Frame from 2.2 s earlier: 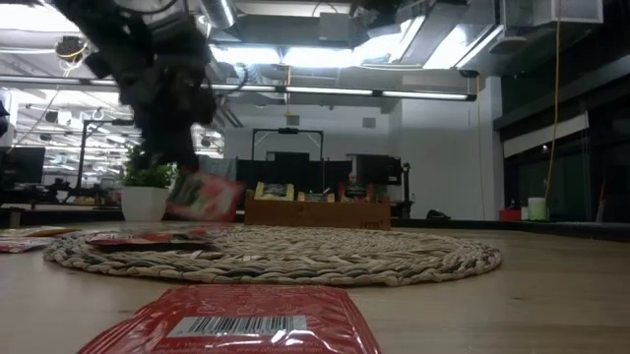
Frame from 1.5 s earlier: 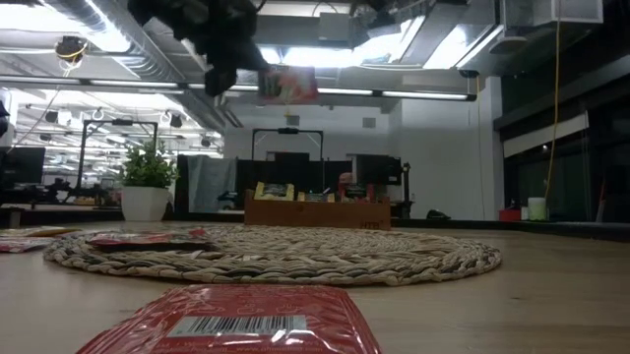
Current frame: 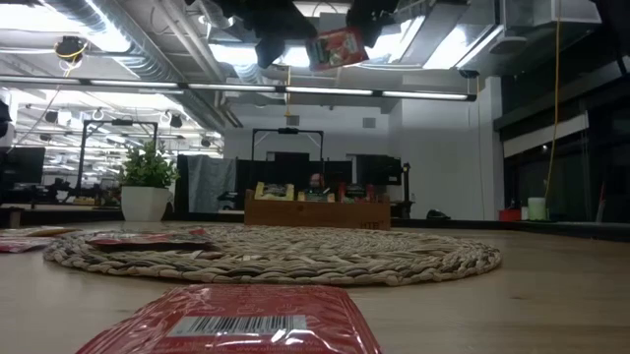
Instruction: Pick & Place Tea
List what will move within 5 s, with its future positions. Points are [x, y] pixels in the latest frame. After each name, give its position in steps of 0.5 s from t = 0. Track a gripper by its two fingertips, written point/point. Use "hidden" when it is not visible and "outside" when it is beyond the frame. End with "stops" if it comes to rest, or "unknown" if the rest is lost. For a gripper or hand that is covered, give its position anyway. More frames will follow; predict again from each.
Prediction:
red tea packet: [337, 49] [337, 50] [337, 51] [344, 40] [349, 25] [349, 19] [353, 29] [359, 65] [359, 119] [358, 164] [352, 172]
robot's left gripper: [315, 36]/[315, 36] [315, 36]/[315, 36] [318, 33]/[318, 33] [319, 35]/[321, 26] [326, 22]/outside [330, 24]/[331, 16] [331, 26]/[331, 26] [351, 63]/[351, 62] [357, 117]/[357, 117] [345, 157]/[345, 157] [343, 164]/[343, 164]
robot's right gripper: [351, 21]/[345, 47] [349, 27]/[347, 36] [351, 36]/[350, 37] [364, 30]/[364, 30] [367, 13]/[367, 13] [363, 8]/[363, 8] [370, 2]/[369, 8] outside outside stops

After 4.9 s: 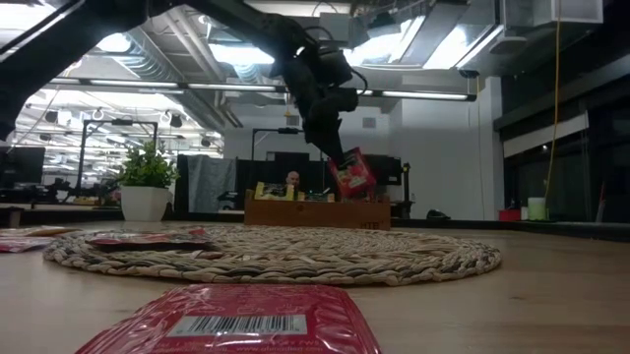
red tea packet: [351, 172] [352, 174] [350, 188] [355, 201] stops
robot's left gripper: [342, 163]/[342, 163] [343, 165]/[343, 165] [341, 177]/[341, 177] [346, 176]/[346, 176] [343, 165]/[344, 165] [355, 107]/[356, 105] [322, 57]/[323, 54] [251, 6]/outside outside outside outside
robot's right gripper: outside outside outside outside outside outside [400, 13]/[399, 21] outside/[360, 8] outside/[324, 29] outside/[312, 35] outside/[307, 33]

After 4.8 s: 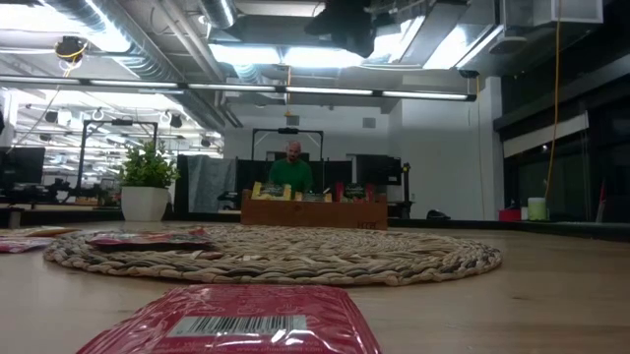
red tea packet: [150, 239] [150, 239] [150, 239] [150, 239] [150, 239] [150, 239] [157, 240] [175, 227] [219, 159] [269, 79] [312, 14]
round woven placemat: [273, 254] [273, 254] [273, 254] [273, 254] [273, 254] [273, 254] [282, 254] [308, 255] [314, 256] stops
robot's left gripper: outside [169, 38]/[151, 2] [168, 132]/[164, 109] [170, 135]/[174, 113] [176, 201]/[182, 197] [180, 212]/[185, 213] [184, 238]/[189, 238] [202, 245]/[203, 245] [230, 209]/[230, 209] [291, 60]/[291, 60] [323, 13]/[323, 13]
robot's right gripper: outside/[310, 31] outside/[306, 38] [333, 27]/[337, 65] [401, 58]/[385, 87] [418, 59]/[400, 84] outside outside outside outside outside outside

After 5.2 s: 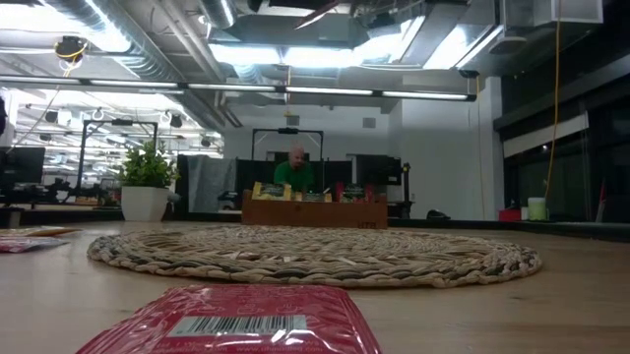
red tea packet: [318, 14] [323, 17] [324, 21] [331, 28] [336, 49] [342, 85] [350, 124] [357, 163] [359, 183] [357, 191] [355, 198]
robot's left gripper: [329, 8]/[329, 8] [332, 9]/[332, 9] [330, 16]/[330, 16] [327, 20]/[328, 20] [299, 28]/[305, 15] [286, 6]/outside [282, 14]/outside [279, 18]/[287, 3] [279, 18]/[287, 3] [278, 22]/[286, 5] [268, 37]/[276, 21]
robot's right gripper: outside outside/[355, 24] [333, 9]/[340, 29] [336, 18]/[336, 18] [339, 27]/[339, 27] [355, 97]/[355, 97] [365, 136]/[365, 136] [365, 157]/[365, 157] [362, 172]/[362, 172] [358, 171]/[356, 170] [361, 153]/[359, 153]

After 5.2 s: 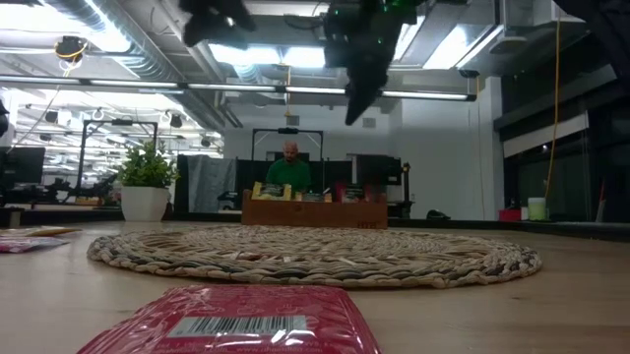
yellow tea packet: [35, 232] [35, 232] [35, 232] [35, 232] [35, 232] [35, 232] [35, 232] [35, 232] [31, 226] [30, 216] hidden
robot's left gripper: [248, 50]/[255, 33] [159, 46]/[163, 28] [84, 50]/[96, 34] [21, 107]/[38, 102] [6, 150]/outside [8, 194]/outside [83, 198]/[58, 197] [89, 203]/[68, 201] [72, 232]/[45, 238] [62, 240]/[61, 240] [146, 189]/[146, 189]
robot's right gripper: [349, 122]/[348, 127] [334, 94]/[333, 101] [332, 86]/[330, 94] [332, 85]/[330, 94] [332, 83]/[330, 92] [327, 81]/[326, 90] [323, 80]/[321, 89] [319, 78]/[317, 87] [318, 78]/[316, 87] [318, 78]/[316, 87] [329, 47]/[328, 54]

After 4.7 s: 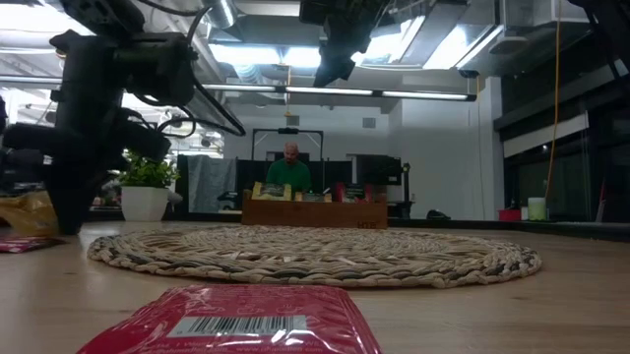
robot's left gripper: [72, 233]/[72, 233] [213, 132]/[213, 132] outside outside outside outside outside outside outside outside outside
robot's right gripper: [318, 77]/[316, 85] [339, 23]/[338, 30] outside outside outside outside outside outside outside outside outside

